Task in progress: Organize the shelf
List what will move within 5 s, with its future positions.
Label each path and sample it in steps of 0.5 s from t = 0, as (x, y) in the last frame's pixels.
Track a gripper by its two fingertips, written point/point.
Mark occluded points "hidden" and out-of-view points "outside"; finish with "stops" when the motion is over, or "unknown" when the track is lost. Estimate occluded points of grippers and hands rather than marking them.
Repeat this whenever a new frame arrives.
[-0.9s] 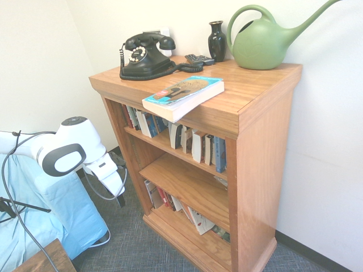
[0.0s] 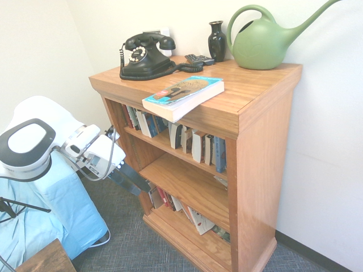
blue paperback book (The Song of Achilles): (183, 97) (183, 97) (183, 97) (183, 97) (183, 97) (181, 96) (172, 91) (162, 85) (149, 87) (125, 116) (106, 146)
gripper: (147, 188)/(138, 192) (141, 105)/(142, 132) (149, 93)/(150, 120) (168, 89)/(167, 115) (176, 89)/(174, 115) (178, 91)/(176, 110) (177, 95)/(177, 104) (170, 92)/(170, 97) (132, 88)/(132, 92) (94, 122)/(94, 124) (97, 152)/(96, 152)

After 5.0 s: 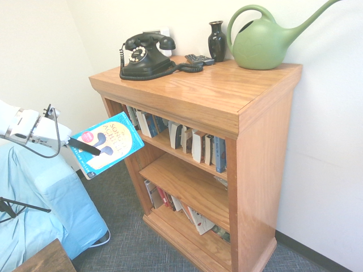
blue paperback book (The Song of Achilles): (106, 146) (119, 156) (128, 152) (136, 144) (143, 138) (141, 135) (147, 132) (152, 130) (154, 128) (151, 126) (149, 125)
gripper: (97, 152)/(96, 152) (115, 163)/(113, 163) (122, 156)/(120, 157) (130, 148)/(129, 149) (138, 142)/(136, 142) (137, 139)/(135, 139) (142, 139)/(139, 139) (151, 134)/(148, 134) (153, 133)/(151, 133) (148, 127)/(146, 127) (147, 129)/(145, 129)

